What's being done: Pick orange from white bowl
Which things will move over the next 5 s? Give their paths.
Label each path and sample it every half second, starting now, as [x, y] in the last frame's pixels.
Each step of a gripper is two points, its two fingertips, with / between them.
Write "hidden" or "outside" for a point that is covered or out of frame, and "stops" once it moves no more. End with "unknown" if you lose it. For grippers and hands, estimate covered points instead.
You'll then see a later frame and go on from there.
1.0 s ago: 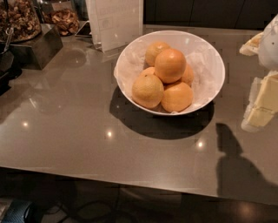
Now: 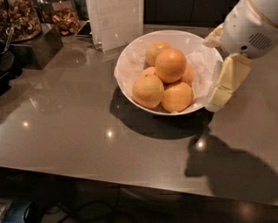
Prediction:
robot gripper: [211, 109]/[205, 43] [195, 102]/[188, 43] [187, 96]/[181, 41] [177, 88]/[170, 39] [169, 82]/[164, 42] [168, 82]/[163, 43] [168, 82]/[163, 44] [167, 82]/[163, 46] [165, 82]/[164, 49] [165, 81]/[166, 51] [166, 81]/[167, 52]

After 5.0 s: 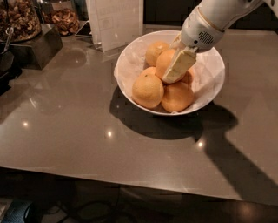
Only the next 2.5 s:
orange: [171, 66] [170, 66] [170, 67] [170, 64] [171, 56] [186, 52]
robot gripper: [166, 81]/[167, 52] [167, 86]/[168, 53] [167, 86]/[168, 54] [167, 82]/[168, 52] [167, 76]/[168, 44] [180, 74]/[182, 36]

